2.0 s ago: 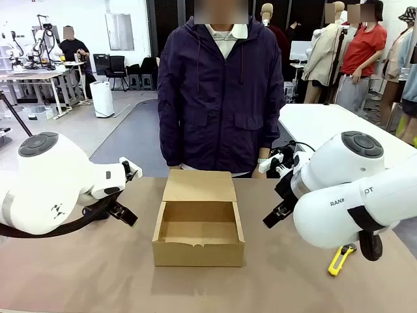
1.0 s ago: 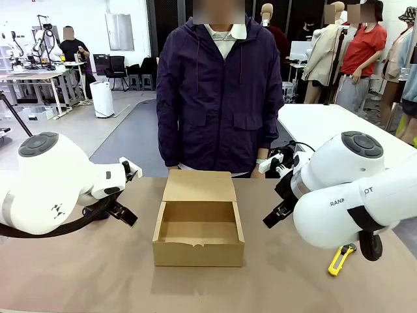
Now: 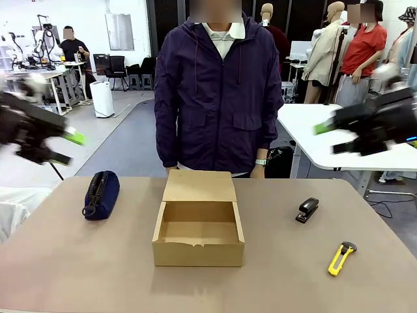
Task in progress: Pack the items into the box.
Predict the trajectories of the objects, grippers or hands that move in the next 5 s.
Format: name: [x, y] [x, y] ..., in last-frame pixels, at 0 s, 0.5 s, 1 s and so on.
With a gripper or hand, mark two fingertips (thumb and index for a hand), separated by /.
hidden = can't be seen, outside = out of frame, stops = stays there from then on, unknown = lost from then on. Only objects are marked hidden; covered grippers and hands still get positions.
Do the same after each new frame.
hand on the left: [177, 183]/[173, 191] [178, 182]/[174, 191] [177, 182]/[173, 190] [171, 181]/[166, 189] [170, 181]/[165, 190] [168, 182]/[164, 191] [169, 183]/[164, 191] [176, 183]/[171, 191] stops
hand on the right: [251, 180]/[255, 188] [248, 172]/[248, 178] [267, 165]/[277, 175] [278, 179]/[299, 190] [276, 177]/[294, 189] [274, 176]/[289, 187] [270, 176]/[282, 186] [261, 178]/[267, 187] [257, 179]/[260, 188] stops
robot's left gripper: [82, 143]/[70, 162] outside outside stops
robot's right gripper: [333, 151]/[318, 130] outside outside outside outside [370, 183]/[344, 167] [359, 186]/[331, 178] [347, 189]/[320, 187] [326, 192]/[302, 193] [327, 193]/[301, 193] [327, 197]/[301, 190]

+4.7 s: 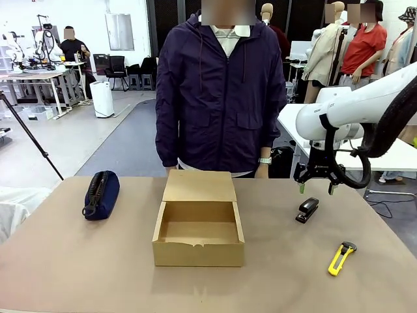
black stapler: [308, 210] [308, 210] [308, 210] [308, 210] [309, 209] [311, 208] [322, 208] [336, 209] [343, 210] [330, 208] [271, 204]
robot's right gripper: [329, 194]/[302, 191] [326, 199]/[301, 190] [322, 210]/[297, 202] [318, 216]/[298, 208] [312, 214]/[304, 210] [309, 215]/[309, 215] [312, 206]/[312, 206] [326, 188]/[326, 188] [338, 219]/[338, 219] [323, 213]/[323, 213] [237, 199]/[237, 199]

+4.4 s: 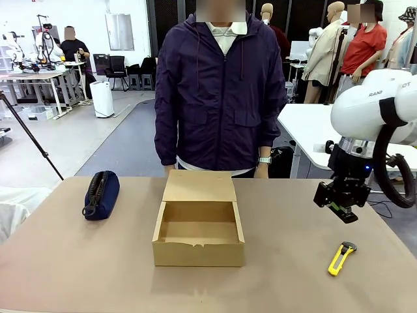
black stapler: [341, 209] [283, 205] [224, 201] [202, 212] [203, 229] [203, 232] stops
hand on the left: [175, 181]/[171, 189] [176, 181]/[171, 189] [176, 181]/[172, 189] [177, 181]/[172, 189] [178, 181]/[173, 190] [179, 182]/[174, 191] [180, 183]/[175, 191] [180, 183]/[175, 191] [180, 183]/[176, 191] stops
hand on the right: [255, 179]/[258, 187] [254, 179]/[258, 187] [254, 179]/[257, 188] [254, 180]/[257, 188] [254, 180]/[258, 189] [256, 181]/[260, 189] [258, 182]/[261, 190] [257, 182]/[261, 190] [257, 181]/[261, 189] [258, 181]/[261, 189] [254, 173]/[257, 178]
robot's right gripper: [331, 215]/[331, 215] [252, 199]/[252, 199] [206, 207]/[206, 207] [206, 224]/[206, 224] [206, 237]/[206, 238] [207, 231]/[206, 239] [207, 220]/[204, 235] [224, 195]/[218, 210] [312, 180]/[305, 179] [392, 191]/[396, 170] [382, 193]/[384, 173]

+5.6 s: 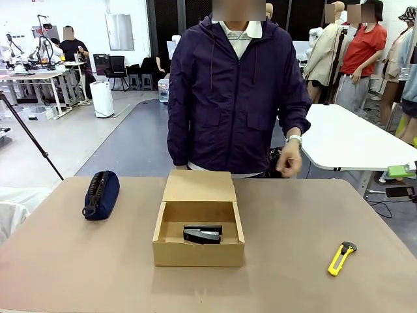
hand on the left: [188, 181]/[184, 190] [182, 178]/[177, 186] [169, 179]/[164, 187] [167, 180]/[162, 188] [170, 181]/[166, 190] [174, 183]/[169, 191] [178, 183]/[174, 192] stops
hand on the right: [278, 169]/[283, 175] [304, 199]/[330, 216] [302, 198]/[328, 213] [301, 200]/[327, 215] [299, 197]/[322, 213] [297, 194]/[316, 210] [261, 173]/[267, 180] [256, 173]/[259, 179] [258, 179]/[261, 187] stops
robot's right gripper: [384, 193]/[387, 172] [384, 193]/[387, 173] [380, 204]/[379, 182] [370, 250]/[339, 235] [408, 253]/[363, 250] [402, 261]/[358, 256] [384, 271]/[342, 264] [381, 272]/[340, 264] [380, 251]/[353, 258] [347, 227]/[345, 247] [330, 240]/[353, 263]

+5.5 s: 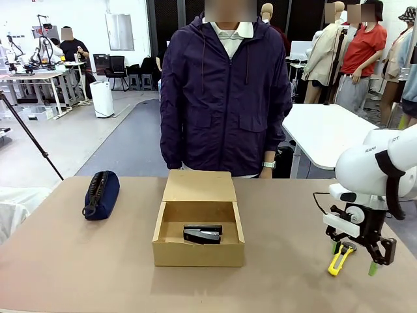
yellow utility knife: [341, 258] [341, 258] [341, 258] [341, 258] [341, 258] [344, 261] [350, 251] [357, 236] [338, 231] [258, 186] [209, 191]
robot's right gripper: [336, 254]/[369, 273] [328, 259]/[363, 273] [329, 249]/[361, 266] [331, 248]/[355, 264] [337, 255]/[347, 261] [338, 257]/[346, 263] [345, 249]/[354, 255] [351, 234]/[359, 240] [343, 231]/[351, 237] [253, 178]/[257, 182] [201, 192]/[205, 195]

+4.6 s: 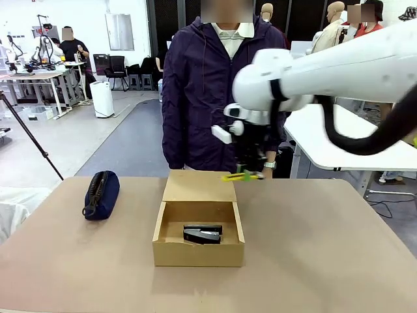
yellow utility knife: [242, 177] [200, 195] [199, 203] [197, 211] [199, 223] [203, 237] hidden hidden hidden hidden hidden
hand on the left: [184, 184]/[179, 192] [184, 184]/[179, 192] [184, 184]/[180, 192] [185, 183]/[180, 192] [188, 183]/[183, 191] [191, 182]/[187, 191] [193, 181]/[188, 189] [185, 181]/[180, 190] [177, 182]/[172, 191] [176, 174]/[171, 182] [179, 159]/[174, 168]
hand on the right: [259, 182]/[263, 190] [259, 182]/[262, 190] [259, 182]/[262, 190] [259, 182]/[263, 190] [261, 182]/[264, 190] [263, 182]/[266, 190] [264, 183]/[267, 190] [257, 183]/[260, 190] [249, 183]/[253, 190] [243, 173]/[246, 181] [236, 157]/[239, 166]
robot's right gripper: [238, 176]/[242, 180] [198, 197]/[203, 200] [198, 201]/[203, 204] [198, 213]/[201, 216] [200, 213]/[201, 216] [199, 207]/[201, 215] [208, 199]/[208, 209] [277, 195]/[262, 186] [351, 217]/[341, 176] [352, 200]/[349, 154] [352, 204]/[348, 158]

